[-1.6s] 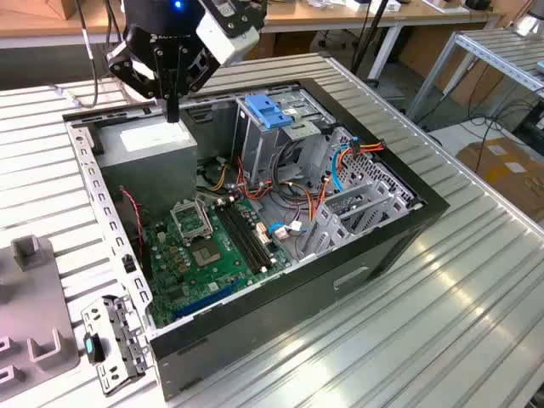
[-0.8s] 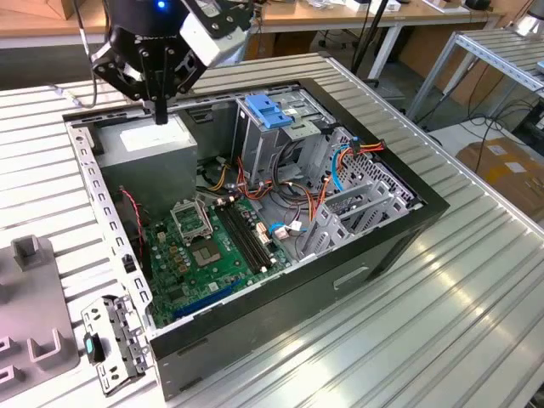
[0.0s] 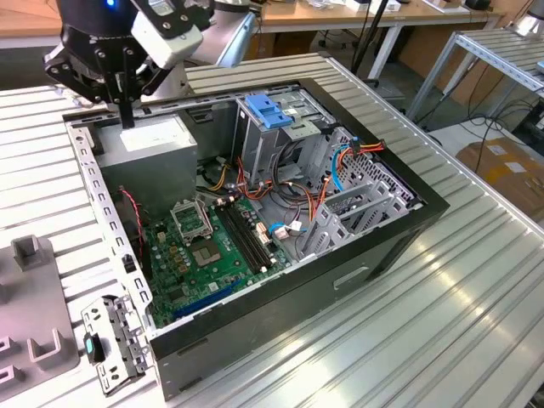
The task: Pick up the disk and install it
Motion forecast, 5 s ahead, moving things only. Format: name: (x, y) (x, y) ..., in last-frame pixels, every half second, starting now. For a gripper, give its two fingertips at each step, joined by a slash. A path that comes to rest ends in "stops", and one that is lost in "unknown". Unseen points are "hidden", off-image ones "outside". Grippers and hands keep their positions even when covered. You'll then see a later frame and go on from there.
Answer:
gripper: (124, 126)/(124, 126) (102, 127)/(102, 127) (77, 130)/(76, 130) (34, 137)/(33, 137) (4, 143)/(3, 143) outside outside outside outside outside outside

